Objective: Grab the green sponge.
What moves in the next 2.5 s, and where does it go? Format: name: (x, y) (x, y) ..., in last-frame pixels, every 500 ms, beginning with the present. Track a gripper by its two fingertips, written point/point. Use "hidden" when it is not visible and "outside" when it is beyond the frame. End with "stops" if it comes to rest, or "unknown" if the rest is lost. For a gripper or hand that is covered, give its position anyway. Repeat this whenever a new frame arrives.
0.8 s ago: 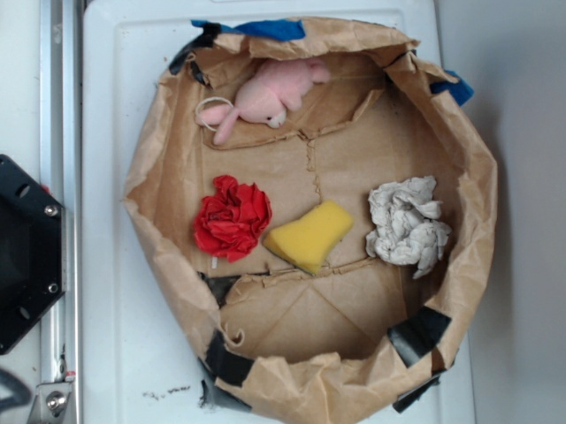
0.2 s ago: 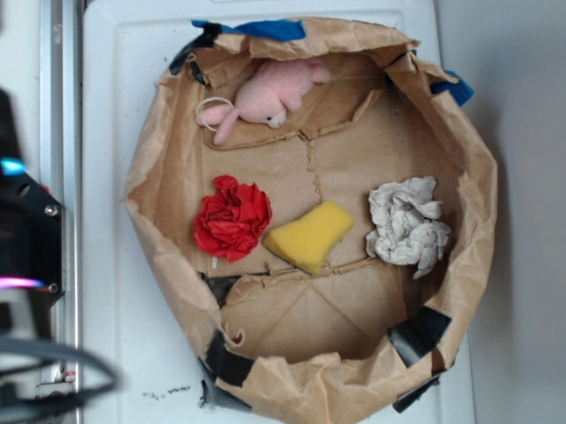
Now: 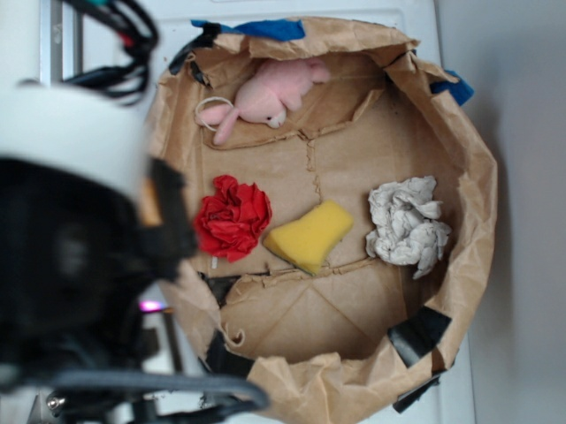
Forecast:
yellow-green sponge: (309, 236) hidden hidden hidden (314, 235) (320, 233)
black robot gripper: (97, 305)/(97, 199) (234, 283)/(234, 180) (282, 272)/(282, 177) (295, 269)/(304, 185) (306, 261)/(320, 204) (315, 249)/(324, 217)

